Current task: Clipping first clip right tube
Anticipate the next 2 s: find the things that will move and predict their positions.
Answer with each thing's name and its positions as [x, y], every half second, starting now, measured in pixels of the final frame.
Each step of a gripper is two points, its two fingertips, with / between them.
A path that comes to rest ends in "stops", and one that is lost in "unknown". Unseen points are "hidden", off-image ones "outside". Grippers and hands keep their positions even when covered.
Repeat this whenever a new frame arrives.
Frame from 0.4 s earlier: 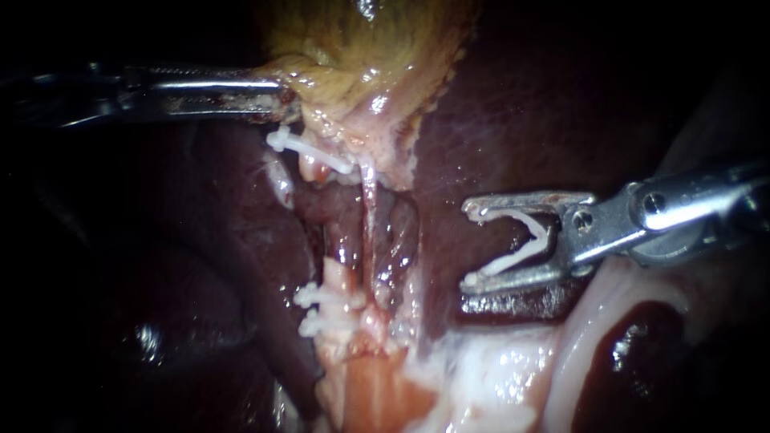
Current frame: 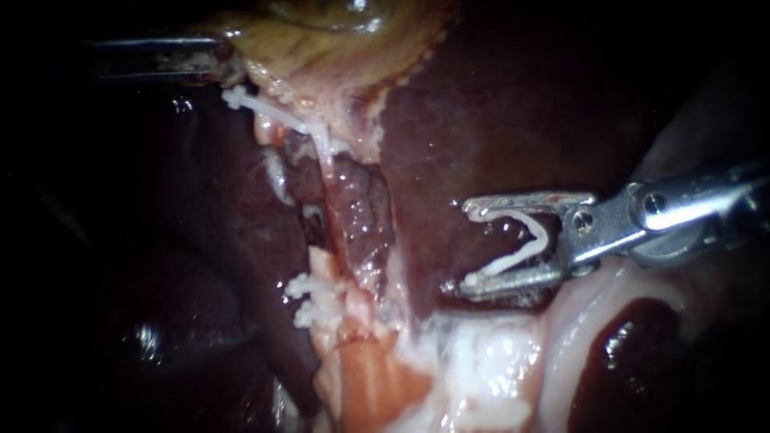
white surgical clip: [515, 239] [466, 244] [389, 282] [357, 321] [355, 338]
right gripper: [464, 207]/[461, 287] [416, 211]/[412, 293] [347, 256]/[339, 334] [297, 301]/[310, 375] [294, 336]/[307, 386]

